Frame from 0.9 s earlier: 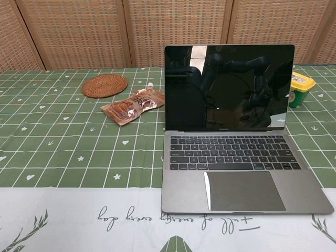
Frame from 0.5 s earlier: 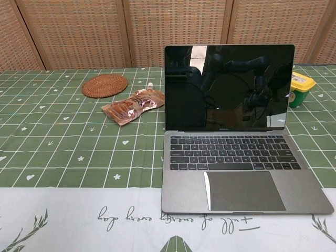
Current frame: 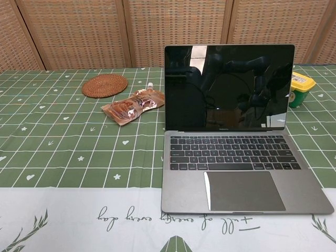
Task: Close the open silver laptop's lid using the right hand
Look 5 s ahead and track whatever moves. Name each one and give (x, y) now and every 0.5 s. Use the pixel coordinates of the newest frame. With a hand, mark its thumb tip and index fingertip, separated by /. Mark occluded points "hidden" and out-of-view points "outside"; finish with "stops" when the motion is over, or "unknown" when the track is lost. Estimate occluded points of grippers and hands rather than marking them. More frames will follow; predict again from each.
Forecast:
silver laptop: (235, 131) (235, 131) (235, 131) (235, 131) (235, 131) (235, 131) (236, 132) (237, 133) (239, 138) (240, 153) (240, 168)
right robot hand: outside outside (335, 45)/(321, 31) (302, 28)/(272, 26) (276, 35)/(253, 37) (258, 36)/(241, 44) (253, 33)/(242, 46) (252, 32)/(245, 50) (254, 41)/(248, 62) (255, 67)/(252, 90) (255, 91)/(256, 115)

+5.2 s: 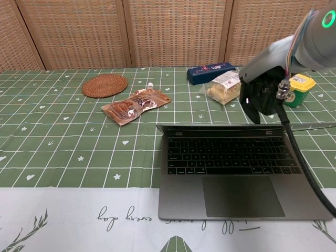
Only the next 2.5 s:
right robot hand: (255, 98)/(258, 123) (255, 121)/(260, 145) (260, 141)/(265, 164) (268, 150)/(271, 173) (269, 147)/(260, 154) (292, 124)/(271, 81)

